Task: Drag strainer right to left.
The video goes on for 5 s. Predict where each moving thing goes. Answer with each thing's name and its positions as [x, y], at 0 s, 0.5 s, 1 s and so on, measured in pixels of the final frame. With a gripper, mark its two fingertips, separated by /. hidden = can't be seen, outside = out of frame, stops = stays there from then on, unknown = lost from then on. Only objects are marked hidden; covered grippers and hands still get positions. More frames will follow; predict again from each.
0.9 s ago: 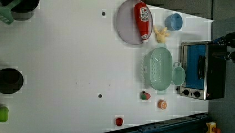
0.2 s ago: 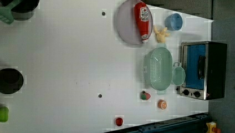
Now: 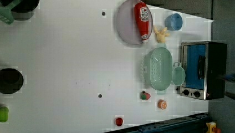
green oval strainer: [159, 69] [159, 69] [159, 69] [157, 69] [154, 69] [148, 70] [141, 72] [132, 73] [120, 73] [112, 74] [99, 72]
black robot gripper: [217, 77]/[223, 93] [165, 74]/[172, 89] [154, 62]/[157, 78] [151, 64]/[152, 79] [147, 64]/[148, 78] [140, 63]/[142, 79] [133, 64]/[134, 80] [122, 65]/[124, 81] [108, 64]/[110, 81] [100, 64]/[102, 82] [84, 63]/[87, 81]

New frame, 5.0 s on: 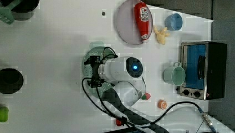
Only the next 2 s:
green oval strainer: [100, 72] [95, 74] [91, 75] stops
black robot gripper: [85, 63]/[88, 81] [79, 64]/[82, 82] [75, 65]/[77, 84] [97, 64]/[103, 84] [156, 40]/[164, 61]

